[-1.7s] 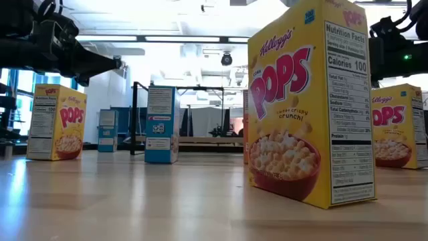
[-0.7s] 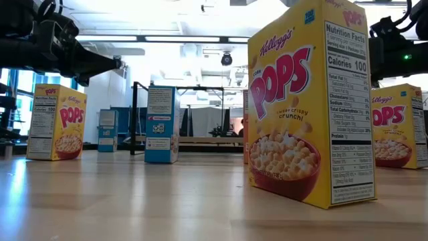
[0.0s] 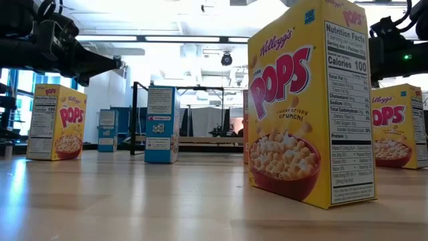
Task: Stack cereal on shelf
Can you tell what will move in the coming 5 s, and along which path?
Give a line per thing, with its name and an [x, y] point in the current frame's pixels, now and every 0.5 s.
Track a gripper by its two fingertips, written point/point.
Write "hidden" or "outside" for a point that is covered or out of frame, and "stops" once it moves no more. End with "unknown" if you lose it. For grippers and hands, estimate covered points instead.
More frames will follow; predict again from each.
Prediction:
robot's left gripper: [117, 65]/[117, 65] [117, 65]/[117, 64] [117, 64]/[117, 63] [117, 61]/[117, 61] [119, 57]/[119, 56] [118, 56]/[119, 55] [118, 55]/[118, 55] [118, 56]/[118, 55] [118, 58]/[118, 57] [118, 61]/[118, 60] [117, 65]/[118, 65]
robot's right gripper: [324, 84]/[324, 84] [324, 84]/[324, 84] [324, 84]/[324, 84] [324, 85]/[324, 85] [328, 62]/[328, 62] [338, 58]/[340, 60] [327, 74]/[345, 81] [324, 108]/[347, 112] [324, 127]/[348, 129] [328, 135]/[344, 136] [317, 111]/[331, 112]

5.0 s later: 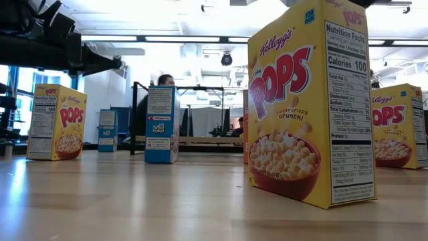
orange cereal box: hidden hidden [255, 89] [254, 106] [253, 117] stops
robot's right gripper: [317, 111]/[331, 112] [278, 47]/[284, 49] [249, 86]/[250, 87] [249, 110]/[249, 110] [249, 118]/[249, 118] [249, 120]/[249, 119] [248, 119]/[248, 119] [243, 119]/[242, 117] [243, 119]/[242, 117] [243, 101]/[242, 100] [256, 64]/[256, 65]

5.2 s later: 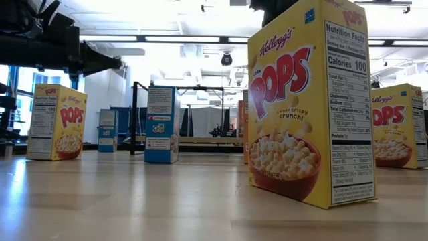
blue Rice Krispies box: [108, 131] [108, 131] [108, 131] [108, 131] [108, 131] [108, 131] [108, 131] [110, 128] [113, 121] [117, 114] [140, 71]
robot's left gripper: [118, 64]/[118, 63] [119, 50]/[119, 49] [125, 38]/[125, 37] [136, 50]/[137, 49] [129, 74]/[130, 73] [112, 91]/[122, 89] [104, 105]/[120, 104] [99, 112]/[116, 113] [100, 114]/[114, 115] [109, 105]/[119, 105] [134, 55]/[142, 54]
robot's right gripper: [255, 58]/[255, 58] [261, 32]/[261, 32] [287, 29]/[287, 29] [309, 25]/[309, 25] stops

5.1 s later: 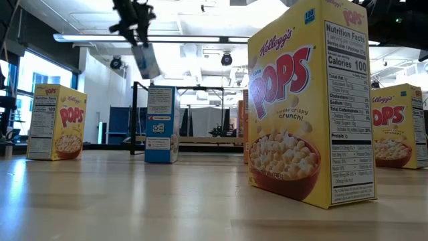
blue Rice Krispies box: [146, 61] [190, 51] [204, 86] [214, 110] [221, 109] [219, 117] stops
robot's left gripper: [140, 48]/[148, 46] [183, 40]/[186, 38] [206, 82]/[206, 81] [210, 96]/[210, 95] [216, 94]/[216, 94] [215, 95]/[215, 94] [212, 79]/[214, 78] [211, 108]/[212, 107] [211, 114]/[212, 114] [206, 118]/[207, 118] [203, 114]/[204, 114]

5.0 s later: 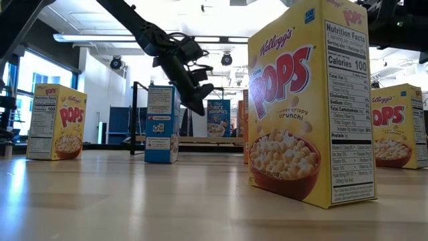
yellow Corn Pops box: [396, 127] [396, 127] [396, 127] [396, 127] [396, 127] [396, 127] [396, 127] [395, 126] [373, 103] [308, 55] [237, 49]
robot's left gripper: [203, 114]/[204, 114] [205, 113]/[205, 113] [201, 86]/[201, 86] [187, 55]/[187, 55] [168, 58]/[168, 58] [165, 65]/[165, 65] [165, 66]/[165, 66] [164, 67]/[164, 67] [164, 67]/[164, 67] [165, 67]/[165, 67] [166, 63]/[166, 63]
robot's right gripper: [309, 34]/[309, 34] [309, 34]/[309, 34] [307, 38]/[307, 38] [299, 70]/[300, 80] [363, 85]/[377, 94] [371, 100]/[390, 105] [371, 117]/[390, 123] [368, 119]/[381, 123] [354, 98]/[364, 105] [305, 40]/[312, 54] [227, 43]/[228, 51]

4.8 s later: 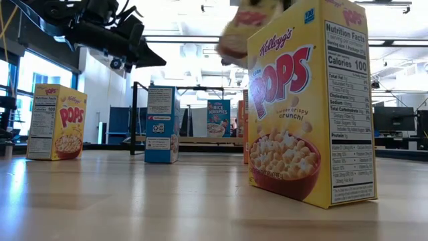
yellow Corn Pops box: [249, 29] [218, 78] [202, 101] [198, 110] [198, 113] stops
robot's left gripper: [166, 63]/[166, 63] [166, 65]/[166, 65] [166, 65]/[166, 65] [166, 66]/[166, 66] [168, 64]/[168, 64] [169, 69]/[169, 69] [183, 75]/[183, 75] [204, 87]/[204, 87] [203, 100]/[203, 100] [201, 104]/[201, 104] [196, 107]/[196, 107]
robot's right gripper: [249, 22]/[252, 35] [210, 77]/[211, 81] [203, 98]/[204, 100] [196, 96]/[199, 97] [215, 68]/[215, 70] [194, 109]/[194, 109] [196, 100]/[196, 100] [225, 78]/[225, 78] [239, 76]/[239, 76] stops

